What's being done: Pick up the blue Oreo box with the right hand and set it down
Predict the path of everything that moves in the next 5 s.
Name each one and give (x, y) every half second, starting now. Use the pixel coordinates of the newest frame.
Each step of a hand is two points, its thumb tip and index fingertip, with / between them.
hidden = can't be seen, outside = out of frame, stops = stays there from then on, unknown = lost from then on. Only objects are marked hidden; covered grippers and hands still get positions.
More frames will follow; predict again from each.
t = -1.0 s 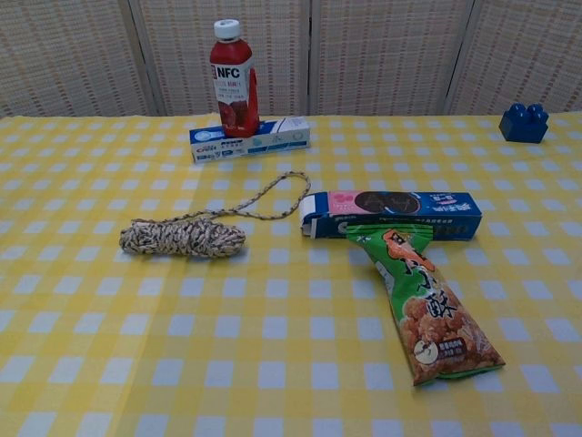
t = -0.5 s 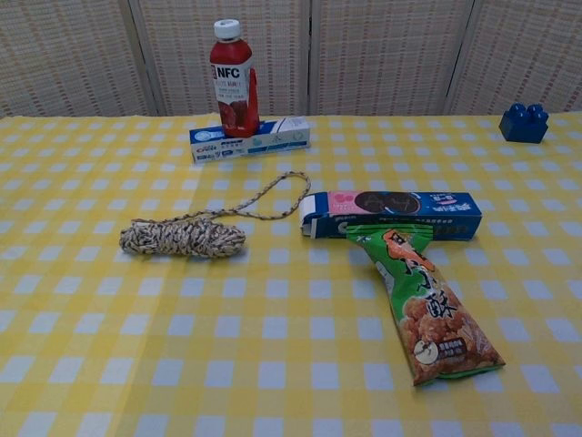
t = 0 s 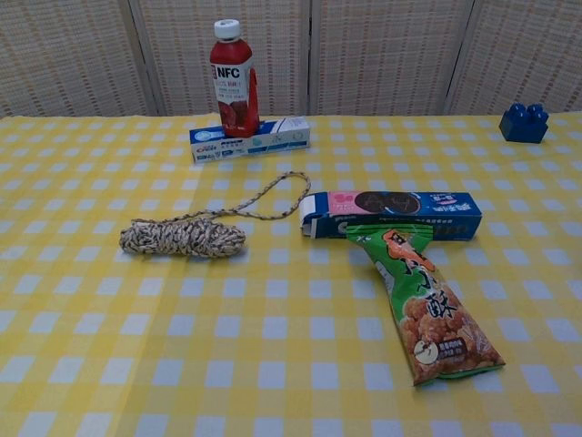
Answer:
blue Oreo box: (392, 216) (392, 216) (392, 216) (387, 214) (351, 185) (315, 125) (335, 83) (376, 61) (336, 107) (362, 176) (359, 213)
small blue cookie packet: hidden hidden hidden hidden hidden (249, 199) (243, 194) (283, 214) stops
right robot hand: outside (519, 190)/(471, 126) (470, 219)/(433, 171) (448, 227)/(428, 188) (411, 182)/(393, 141) (361, 107)/(356, 40) (394, 60)/(392, 0) (435, 34)/(433, 0) (397, 89)/(398, 13) (422, 158)/(398, 113) (478, 177)/(451, 104)

